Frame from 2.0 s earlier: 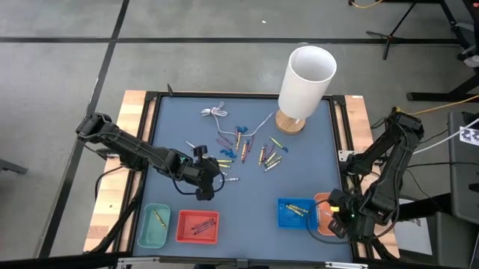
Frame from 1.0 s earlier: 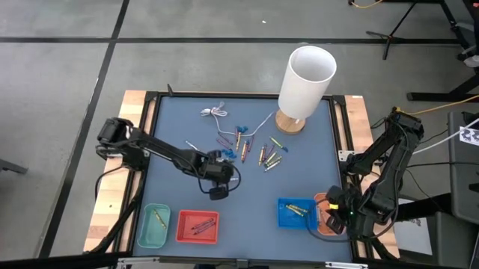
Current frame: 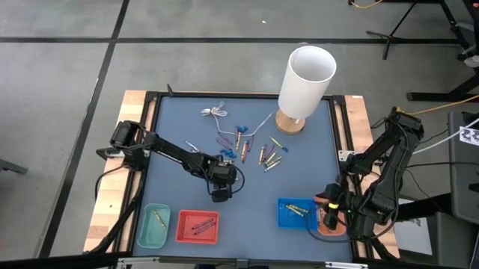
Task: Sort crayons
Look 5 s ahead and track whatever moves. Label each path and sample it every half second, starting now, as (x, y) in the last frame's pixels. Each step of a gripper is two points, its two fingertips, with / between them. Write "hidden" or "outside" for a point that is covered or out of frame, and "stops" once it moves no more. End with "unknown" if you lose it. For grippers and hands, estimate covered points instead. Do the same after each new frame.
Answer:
white crayon: (230, 179) (232, 180) (242, 181) (258, 181) (264, 180) (265, 180) (266, 179) (266, 179) (266, 179) (273, 184) (296, 197)
robot's left gripper: (226, 180)/(226, 183) (227, 182)/(227, 182) (239, 183)/(239, 184) (258, 182)/(258, 182) (263, 180)/(263, 180) (264, 179)/(264, 180) (265, 179)/(265, 180) (265, 179)/(265, 180) (265, 179)/(265, 180) (264, 177)/(264, 182) (262, 177)/(261, 184)
robot's right gripper: (314, 202)/(316, 196) (297, 190)/(298, 184) (280, 186)/(281, 179) (273, 180)/(273, 173) (274, 182)/(273, 175) (274, 182)/(273, 175) (272, 182)/(271, 176) (272, 181)/(272, 177) (272, 180)/(272, 178) (274, 180)/(274, 179) (298, 197)/(298, 196)

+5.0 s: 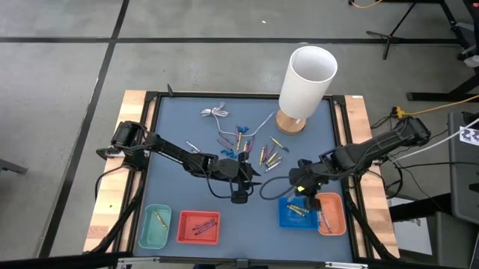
white crayon: (295, 197) (306, 202) (318, 207) (320, 209) (321, 210) stops
robot's left gripper: (262, 177)/(261, 184) (262, 177)/(261, 183) (262, 177)/(261, 183) (256, 177)/(256, 183) (253, 173)/(253, 180) (243, 171)/(243, 177) (239, 171)/(238, 177) (239, 171)/(239, 177) (239, 171)/(239, 177) (232, 168)/(232, 174) (216, 165)/(218, 169)
robot's right gripper: (296, 195)/(296, 194) (326, 210)/(326, 209) (327, 211)/(328, 208) (316, 201)/(317, 196) (297, 180)/(298, 175) (287, 163)/(287, 157) (276, 166)/(276, 160) (279, 168)/(279, 163) (274, 170)/(273, 165) (274, 169)/(274, 167) (273, 169)/(273, 169)

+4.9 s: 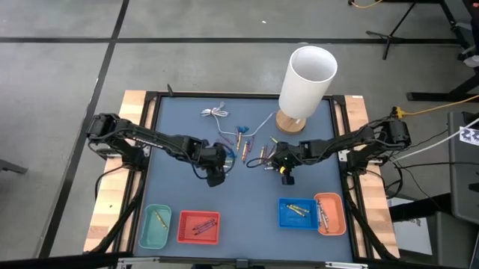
white crayon: (272, 168) (269, 174) (273, 189) (290, 212) (302, 222) hidden hidden hidden hidden hidden hidden
robot's left gripper: (217, 164)/(219, 169) (207, 166)/(210, 170) stops
robot's right gripper: (273, 169)/(273, 168) (271, 174)/(271, 174) (273, 189)/(273, 188) (291, 215)/(291, 214) (322, 221)/(321, 220) (332, 218)/(331, 217) (330, 217)/(329, 213) (330, 219)/(328, 212) (331, 220)/(330, 213) (335, 224)/(334, 216) (335, 229)/(334, 221)

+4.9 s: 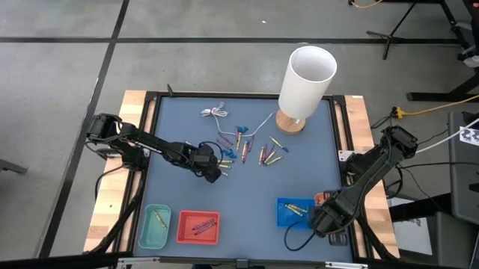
white crayon: hidden hidden hidden hidden (230, 170) (237, 173) (241, 175) (241, 177) (240, 178) (242, 179) (252, 180)
robot's left gripper: (207, 165)/(211, 168) (207, 167)/(210, 170) (208, 169)/(209, 170) (208, 167)/(208, 167) (227, 170)/(227, 171) (241, 172)/(241, 173) (244, 174)/(244, 174) (243, 175)/(243, 176) (243, 176)/(243, 177) (242, 178)/(243, 178) (240, 178)/(241, 181)
robot's right gripper: (335, 228)/(334, 220) (334, 228)/(333, 221) (324, 220)/(322, 213) (285, 194)/(283, 187) (254, 178)/(253, 171) (248, 178)/(245, 172) (246, 174)/(243, 169) (246, 172)/(244, 168) (246, 172)/(245, 170) (245, 174)/(245, 173) (250, 175)/(249, 173)

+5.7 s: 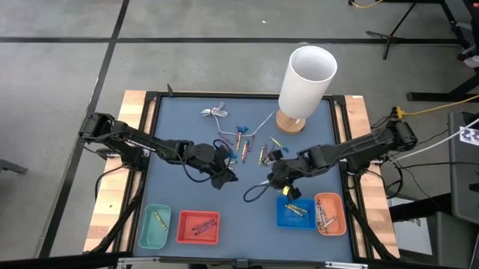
white crayon: (267, 182) (296, 199) (323, 207) hidden hidden hidden hidden hidden hidden (329, 205) (329, 205)
robot's left gripper: (236, 177)/(238, 180) (236, 176)/(237, 180) (236, 177)/(237, 181) (236, 177)/(237, 181) (236, 177)/(237, 181) (235, 177)/(236, 181) (234, 177)/(235, 181) (235, 171)/(235, 176) (235, 165)/(235, 171) (232, 168)/(232, 173) (231, 166)/(231, 172)
robot's right gripper: (271, 181)/(270, 179) (309, 206)/(308, 204) (331, 218)/(330, 215) (335, 212)/(335, 210) (337, 208)/(336, 205) (335, 205)/(335, 203) (335, 204)/(334, 201) (335, 207)/(334, 199) (323, 197)/(322, 189) (279, 173)/(279, 166) (270, 160)/(270, 152)

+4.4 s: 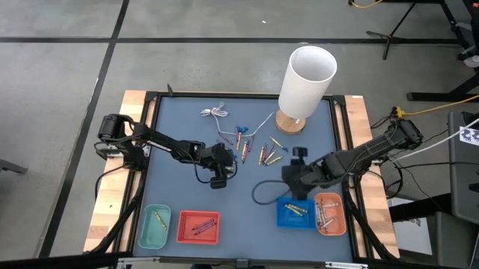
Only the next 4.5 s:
yellow crayon: hidden hidden hidden hidden hidden (264, 174) (281, 186) (296, 194) (296, 211) (295, 224)
robot's left gripper: (233, 168)/(233, 173) (231, 166)/(231, 171) (230, 168)/(230, 171) (232, 169)/(232, 169) (239, 167)/(239, 168) (260, 169)/(260, 170) (289, 186)/(289, 187) (305, 198)/(305, 198) (305, 192)/(305, 198) (301, 190)/(300, 193)
robot's right gripper: (286, 176)/(286, 169) (269, 162)/(270, 155) (274, 159)/(274, 152) (272, 158)/(271, 151) (268, 152)/(268, 146) (268, 150)/(268, 144) (269, 144)/(269, 138) (269, 144)/(269, 138) (269, 144)/(269, 138) (272, 139)/(273, 133)

